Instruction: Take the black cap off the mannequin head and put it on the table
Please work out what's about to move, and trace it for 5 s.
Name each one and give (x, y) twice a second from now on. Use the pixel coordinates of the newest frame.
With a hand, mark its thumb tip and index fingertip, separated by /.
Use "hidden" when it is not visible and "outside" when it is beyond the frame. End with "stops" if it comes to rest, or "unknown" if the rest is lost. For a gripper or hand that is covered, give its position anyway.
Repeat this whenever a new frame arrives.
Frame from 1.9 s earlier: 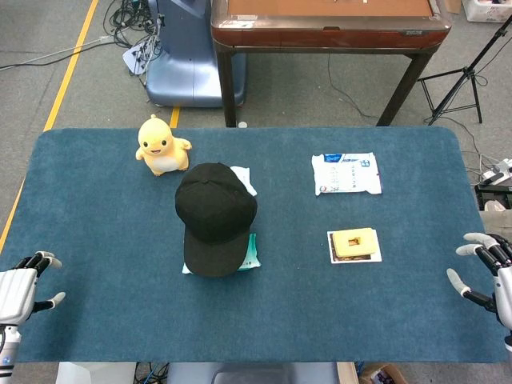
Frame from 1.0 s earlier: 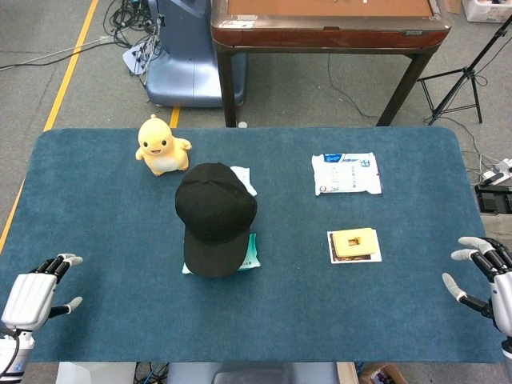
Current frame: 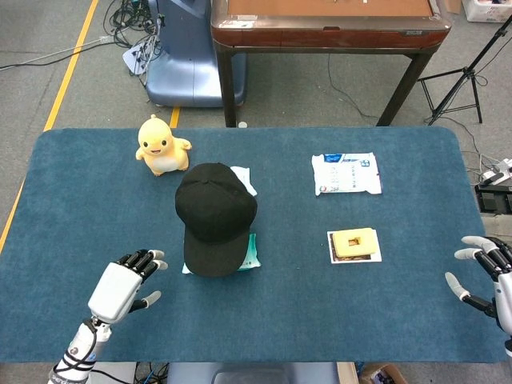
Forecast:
left hand: (159, 293)/(166, 266) (181, 292)/(188, 267) (196, 288)/(202, 265) (206, 284)/(210, 266) (212, 280)/(215, 264) (214, 277)/(215, 262) (214, 274)/(213, 260) (209, 271)/(207, 258) (204, 268)/(201, 257) (201, 267)/(201, 256) (199, 266)/(200, 256)

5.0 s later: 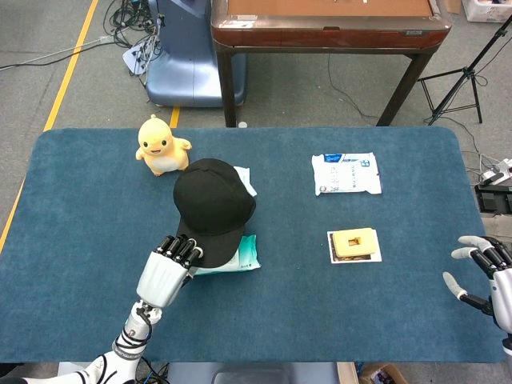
black baseball cap: (214, 211) (214, 211) (214, 207) (214, 204) (215, 202) (216, 198) (217, 193) (215, 185) (204, 167) (178, 154) (130, 150)
left hand: (199, 266)/(200, 256) (200, 264)/(200, 255) (200, 258)/(201, 250) (199, 253)/(199, 245) (200, 248)/(201, 240) (202, 243)/(203, 235) (202, 236)/(203, 227) (200, 226)/(201, 217) (190, 208)/(189, 200) (165, 198)/(162, 188) (121, 193)/(117, 184)
right hand: (445, 273)/(453, 254) (444, 273)/(452, 254) (444, 273)/(452, 254) (444, 273)/(451, 254) (444, 273)/(452, 254) (442, 272)/(450, 254) (441, 272)/(448, 254) (440, 272)/(446, 254) (438, 272)/(445, 254) (436, 273)/(442, 254) (434, 272)/(439, 254)

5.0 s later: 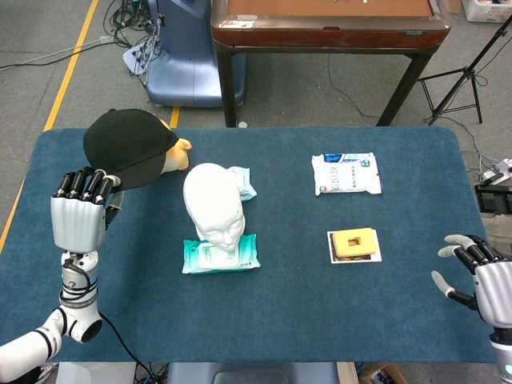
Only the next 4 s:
black baseball cap: (130, 150) (106, 167) (106, 181) (111, 196) (111, 213) (117, 235) (124, 245) stops
left hand: (121, 193)/(117, 184) (93, 212)/(90, 203) (93, 220)/(91, 213) (102, 231)/(100, 224) (113, 248)/(114, 224) (115, 281)/(124, 239) (112, 302)/(127, 257) (101, 290)/(111, 253) (75, 290)/(79, 267)

